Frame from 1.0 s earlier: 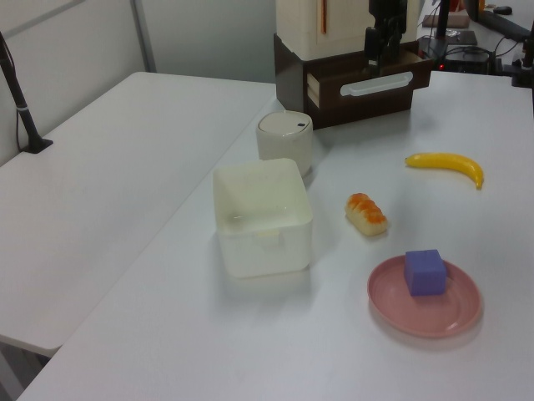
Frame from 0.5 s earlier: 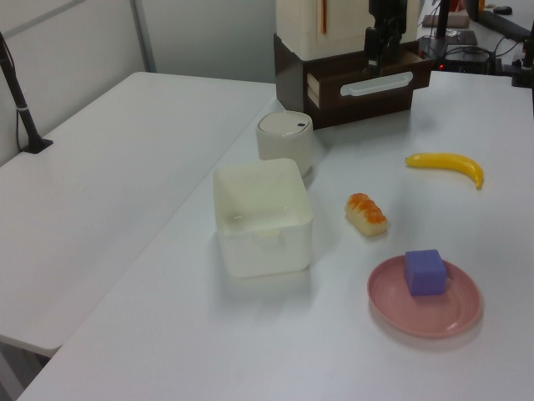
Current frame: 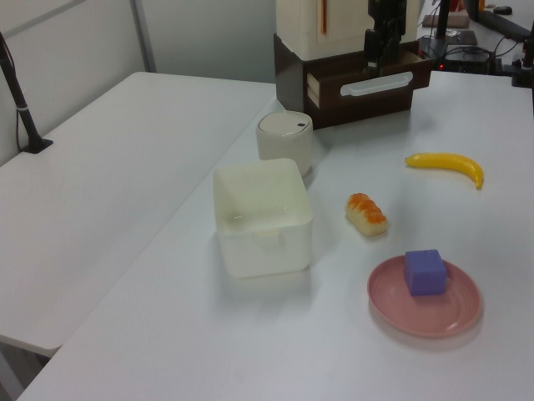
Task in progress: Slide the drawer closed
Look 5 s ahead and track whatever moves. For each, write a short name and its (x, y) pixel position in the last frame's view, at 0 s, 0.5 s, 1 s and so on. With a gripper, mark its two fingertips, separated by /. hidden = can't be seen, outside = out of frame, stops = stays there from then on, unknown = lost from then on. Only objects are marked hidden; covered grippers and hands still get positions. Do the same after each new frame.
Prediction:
dark brown drawer with white handle: (367, 79) (367, 79) (367, 79) (367, 79) (367, 79) (367, 79) (367, 79) (366, 77) (360, 72) (355, 67) (353, 66)
gripper: (392, 59)/(375, 75) (388, 65)/(378, 77) (382, 74)/(382, 75) (384, 73)/(384, 73) (385, 73)/(385, 73) (385, 95)/(385, 95) (385, 105)/(385, 105) (383, 108)/(382, 108) (378, 98)/(377, 98) (377, 93)/(377, 93) (374, 92)/(374, 92)

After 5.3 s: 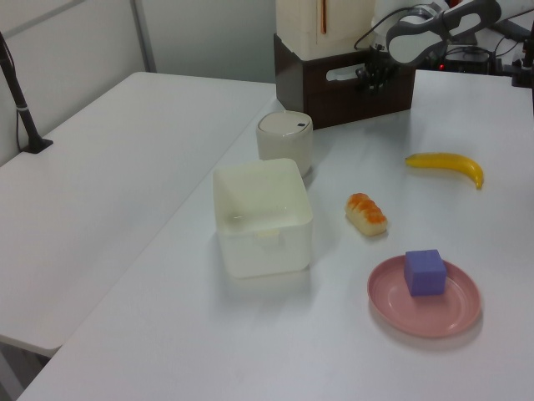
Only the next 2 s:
gripper: (374, 92)/(374, 92) (357, 107)/(357, 107) (360, 119)/(359, 119) (386, 81)/(380, 88) (397, 60)/(384, 76)

